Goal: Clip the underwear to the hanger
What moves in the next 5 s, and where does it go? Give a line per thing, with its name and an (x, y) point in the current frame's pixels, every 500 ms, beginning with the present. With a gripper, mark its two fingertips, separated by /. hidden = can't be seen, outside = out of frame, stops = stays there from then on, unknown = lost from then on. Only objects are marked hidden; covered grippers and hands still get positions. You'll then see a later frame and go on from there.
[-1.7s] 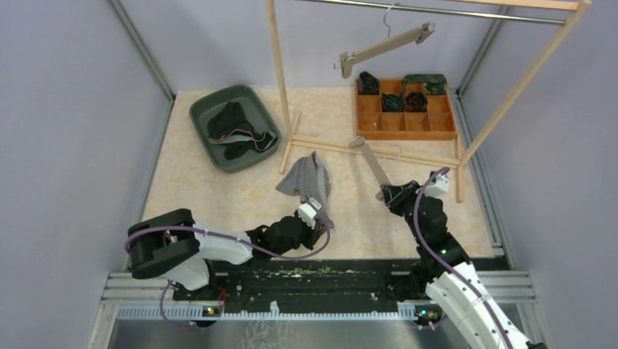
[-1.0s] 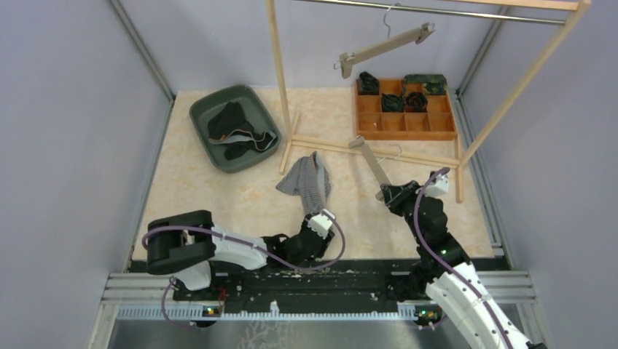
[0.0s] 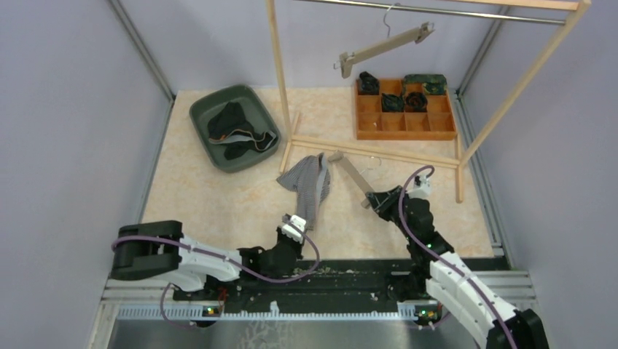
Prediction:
beige clip hanger: (356, 177) (343, 175) (335, 176) (328, 176) (322, 178) (321, 177) (324, 174) (326, 175) (332, 173) (344, 169) (355, 165)
robot's left gripper: (307, 229)/(307, 229) (314, 224)/(314, 224) (314, 223)/(314, 223) (314, 221)/(314, 221) (313, 219)/(313, 219) (314, 220)/(314, 220) (314, 220)/(314, 220) (315, 220)/(315, 220) (318, 218)/(318, 218) (321, 219)/(321, 219) (324, 235)/(336, 249)
robot's right gripper: (368, 194)/(371, 196) (353, 194)/(355, 195) (348, 196)/(349, 198) (339, 197)/(340, 199) (334, 199)/(336, 201) (332, 198)/(334, 200) (337, 194)/(339, 196) (339, 194)/(341, 196) (335, 197)/(337, 199) (337, 195)/(339, 197) (363, 189)/(364, 191)

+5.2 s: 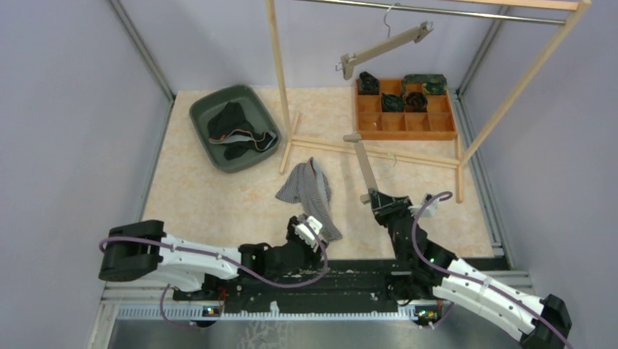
robot's left gripper: (311, 228)/(328, 242) (301, 204)/(322, 209) (308, 217)/(328, 221) (317, 226)/(321, 227) (291, 219)/(300, 220) (283, 208)/(303, 210) (304, 207)/(323, 213) (306, 214)/(323, 221) (306, 217)/(317, 221) (305, 218)/(311, 220) (306, 213)/(311, 215)

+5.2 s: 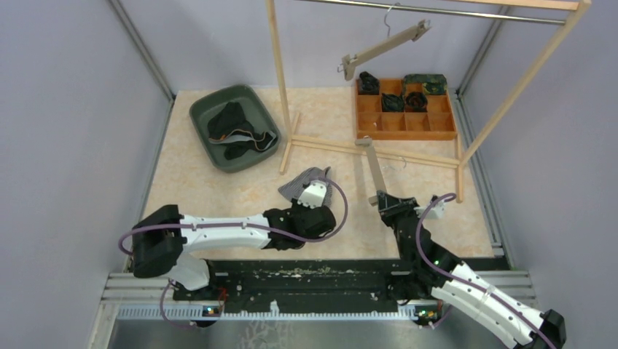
grey striped underwear: (308, 193) (294, 175) (276, 157) (275, 160) (297, 191) (310, 202) stops
beige clip hanger: (374, 169) (374, 169) (375, 169) (376, 169) (387, 170) (393, 171) (394, 172) (380, 174) (360, 170) (354, 164) (356, 163)
robot's left gripper: (305, 213)/(305, 213) (282, 160)/(282, 160) (265, 116)/(265, 116) (257, 130)/(257, 130) (313, 202)/(313, 202) (332, 209)/(334, 210) (323, 210)/(338, 214) (323, 209)/(339, 215) (309, 213)/(324, 219) (315, 223)/(331, 233) (320, 228)/(336, 243)
robot's right gripper: (380, 193)/(382, 195) (381, 193)/(383, 195) (382, 193)/(383, 195) (382, 193)/(383, 195) (391, 194)/(393, 196) (397, 195)/(399, 197) (397, 195)/(399, 198) (390, 193)/(392, 195) (369, 193)/(371, 194) (362, 190)/(364, 191) (367, 189)/(369, 190)

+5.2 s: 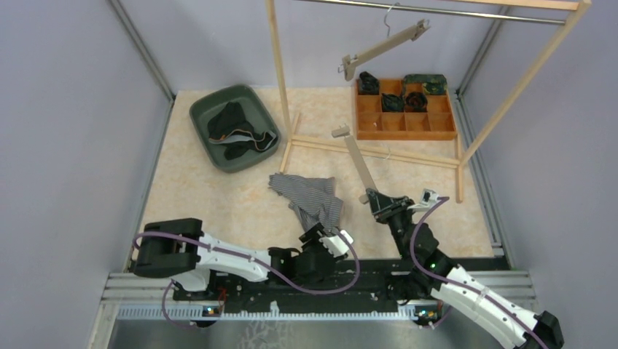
beige clip hanger: (357, 163) (358, 165) (359, 166) (357, 167) (353, 170) (348, 173) (346, 170) (348, 169) stops
robot's left gripper: (321, 229)/(335, 246) (327, 236)/(336, 252) (329, 235)/(336, 248) (333, 234)/(339, 243) (331, 234)/(331, 234) (332, 225)/(332, 225) (332, 226)/(332, 226) (317, 214)/(335, 229) (303, 221)/(322, 228) (304, 224)/(323, 228) (311, 217)/(331, 222)

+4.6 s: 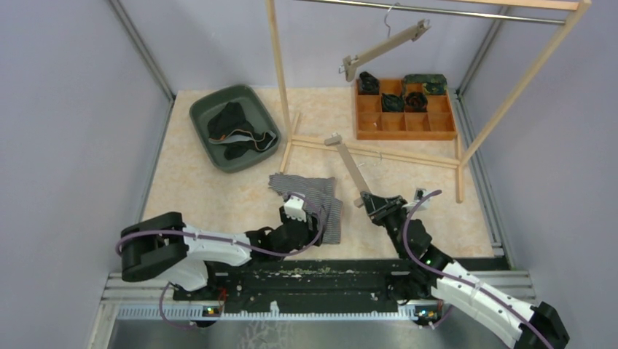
beige clip hanger: (351, 168) (352, 168) (355, 168) (350, 168) (341, 168) (335, 169) stops
robot's left gripper: (305, 221)/(325, 225) (315, 215)/(334, 221) (332, 218)/(333, 219) (323, 215)/(323, 215) (326, 207)/(326, 207) (325, 199)/(325, 199) stops
robot's right gripper: (364, 193)/(366, 195) (364, 194)/(366, 195) (366, 194)/(368, 195) (366, 193)/(368, 195) (355, 192)/(357, 193) (351, 191)/(353, 192) stops

